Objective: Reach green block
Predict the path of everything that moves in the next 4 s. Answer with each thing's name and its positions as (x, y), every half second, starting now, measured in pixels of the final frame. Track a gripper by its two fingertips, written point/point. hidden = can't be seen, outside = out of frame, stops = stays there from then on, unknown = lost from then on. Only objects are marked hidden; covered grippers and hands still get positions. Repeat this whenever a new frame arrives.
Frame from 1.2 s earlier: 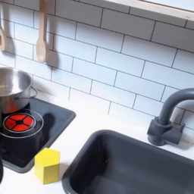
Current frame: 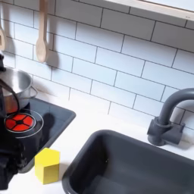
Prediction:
gripper: outside/(7, 176) outside/(4, 144) outside/(10, 123) outside/(4, 108) outside outside outside outside/(2, 116) outside/(11, 123)

